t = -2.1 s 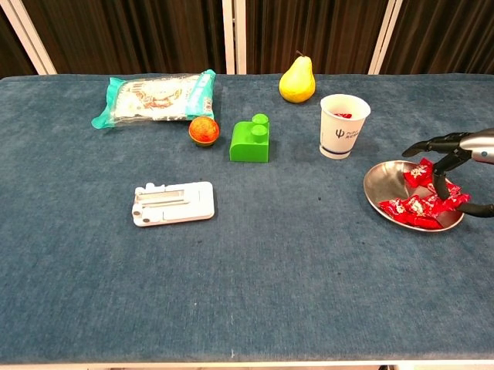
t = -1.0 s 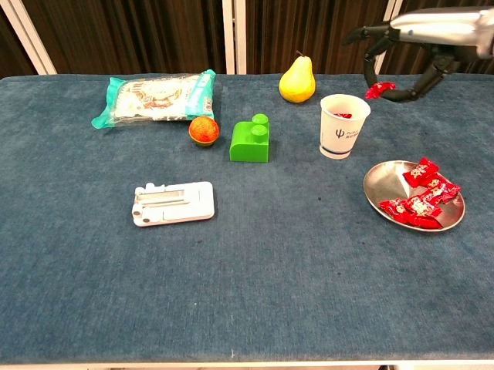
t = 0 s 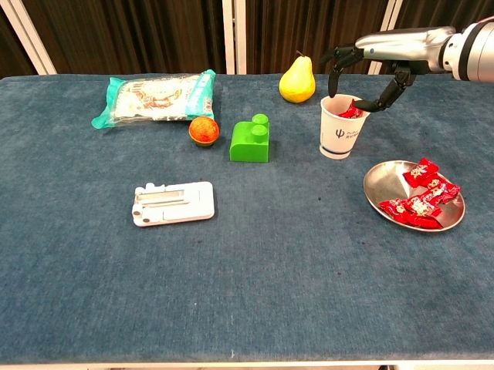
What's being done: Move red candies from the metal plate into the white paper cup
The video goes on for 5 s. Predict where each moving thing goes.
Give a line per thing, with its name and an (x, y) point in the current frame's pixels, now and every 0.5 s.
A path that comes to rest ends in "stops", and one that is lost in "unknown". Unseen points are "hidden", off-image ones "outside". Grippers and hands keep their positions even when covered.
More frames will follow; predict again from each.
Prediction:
red wrapped candy: (425, 221) (425, 221) (425, 221) (425, 221) (426, 221) (429, 221) (436, 220) (440, 220) (442, 219) (445, 212) (440, 171)
black and silver robot hand: (356, 104) (379, 94) (451, 183) (457, 220) (449, 230) (446, 234) (444, 234) (444, 229) (444, 225) (444, 218) (436, 177)

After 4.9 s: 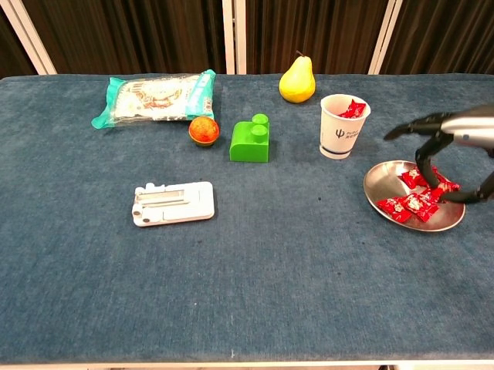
red wrapped candy: (445, 190) (416, 95) (356, 92) (350, 98) (342, 107) (336, 115) stops
black and silver robot hand: (442, 197) (414, 99) (354, 95) (349, 99) (346, 93) (379, 101) (452, 169) (429, 203) (417, 215) (408, 217) (405, 219)

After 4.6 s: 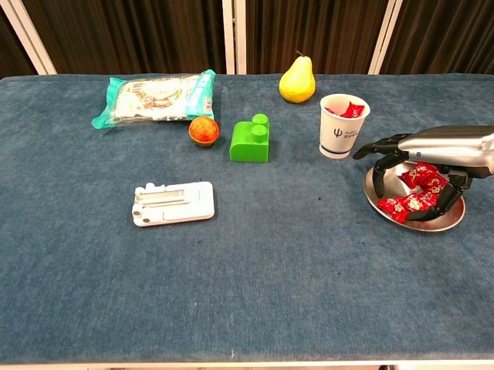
red wrapped candy: (394, 209) (395, 210) (396, 207) (397, 188) (389, 121) (363, 90) (351, 94) (343, 111) stops
black and silver robot hand: (407, 217) (405, 219) (405, 216) (405, 196) (397, 128) (369, 96) (357, 100) (351, 107) (380, 95) (465, 168) (447, 198)

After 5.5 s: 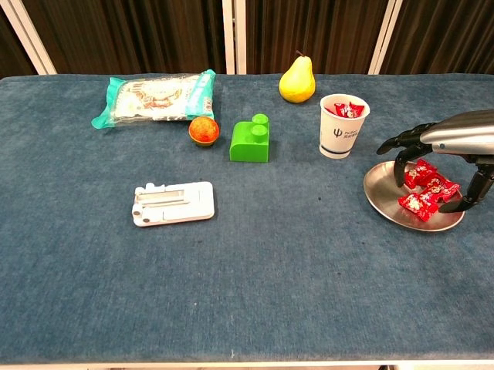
red wrapped candy: (418, 206) (418, 206) (420, 207) (422, 209) (423, 209) (424, 168) (410, 109) (359, 88) (347, 95) (339, 99) (339, 99)
black and silver robot hand: (440, 209) (431, 211) (432, 215) (433, 216) (429, 211) (430, 170) (416, 111) (363, 90) (354, 92) (358, 79) (374, 59)

